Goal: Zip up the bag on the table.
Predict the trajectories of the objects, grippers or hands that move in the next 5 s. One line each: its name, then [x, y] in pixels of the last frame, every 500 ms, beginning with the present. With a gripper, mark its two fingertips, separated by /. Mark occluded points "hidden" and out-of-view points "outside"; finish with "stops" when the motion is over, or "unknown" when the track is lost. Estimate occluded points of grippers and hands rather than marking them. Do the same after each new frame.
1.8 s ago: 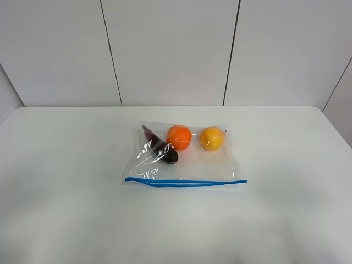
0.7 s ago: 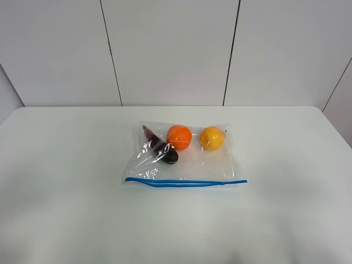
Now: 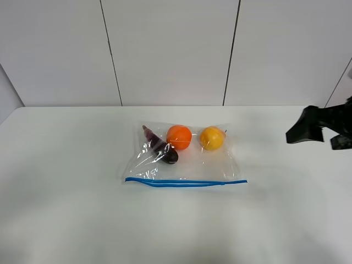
clear zip bag with blue zipper, holding produce: [184, 155] [184, 155] [184, 155] [184, 155] [184, 155] [184, 155] [183, 154] [183, 153] [183, 149] [183, 146] [184, 145]
right gripper: [287, 139]/[332, 144] [246, 157]/[275, 167] [237, 168]/[258, 183] [230, 169]/[245, 188] [223, 169]/[237, 187] [222, 174]/[234, 187] [225, 177]/[232, 185] [228, 178]/[230, 182] [228, 165]/[230, 169] [228, 153]/[230, 157] [228, 149]/[230, 153]

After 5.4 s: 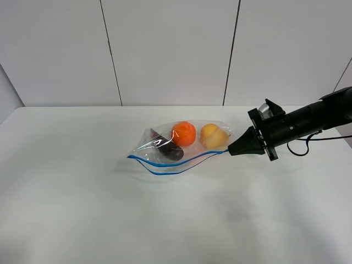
clear zip bag with blue zipper, holding produce: [184, 145] [184, 145] [184, 145] [184, 145] [184, 145] [184, 145] [184, 145] [184, 145] [184, 145] [185, 139] [187, 132]
left gripper: outside [86, 96]/[85, 103] [138, 121]/[139, 135] [189, 147]/[193, 167] [206, 152]/[211, 171] [215, 151]/[219, 169] [219, 151]/[222, 164] [219, 152]/[221, 157] [219, 152]/[220, 155] [216, 143]/[217, 145] [199, 130]/[200, 133]
right gripper: [228, 148]/[230, 153] [228, 148]/[230, 153] [228, 148]/[230, 153] [228, 148]/[230, 153] [228, 148]/[230, 153] [228, 148]/[230, 153] [228, 148]/[230, 153] [228, 148]/[230, 153] [228, 148]/[230, 153] [227, 137]/[230, 142] [227, 128]/[229, 132]

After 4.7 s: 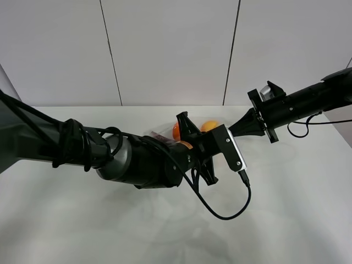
clear zip bag with blue zipper, holding produce: [185, 136] [188, 131] [190, 126] [189, 125] [188, 125] [190, 126] [191, 126] [191, 128] [190, 135] [190, 143] [189, 150]
left gripper: [214, 137]/[215, 140] [191, 126]/[192, 129] [170, 117]/[171, 120] [154, 112]/[155, 115] [141, 111]/[142, 114] [125, 113]/[126, 116] [115, 112]/[111, 117] [114, 107]/[96, 113] [92, 96]/[68, 102] [70, 85]/[40, 90] [48, 77]/[15, 82]
right gripper: [227, 130]/[229, 135] [226, 126]/[228, 131] [225, 123]/[228, 128] [224, 122]/[227, 127] [225, 122]/[227, 127] [228, 125]/[230, 130] [229, 128]/[232, 132] [231, 128]/[235, 132] [242, 129]/[255, 135] [252, 131]/[274, 137] [264, 130]/[296, 137]

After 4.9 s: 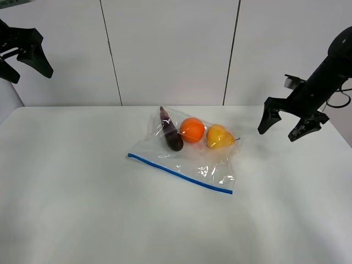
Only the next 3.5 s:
left gripper: [51, 75]/[17, 81] [31, 83]/[6, 89] [4, 96]/[0, 103] outside outside outside outside outside
right gripper: [260, 132]/[290, 139] [287, 122]/[325, 124] [311, 125]/[351, 125] [321, 151]/[351, 154] [340, 222]/[351, 228] outside outside outside

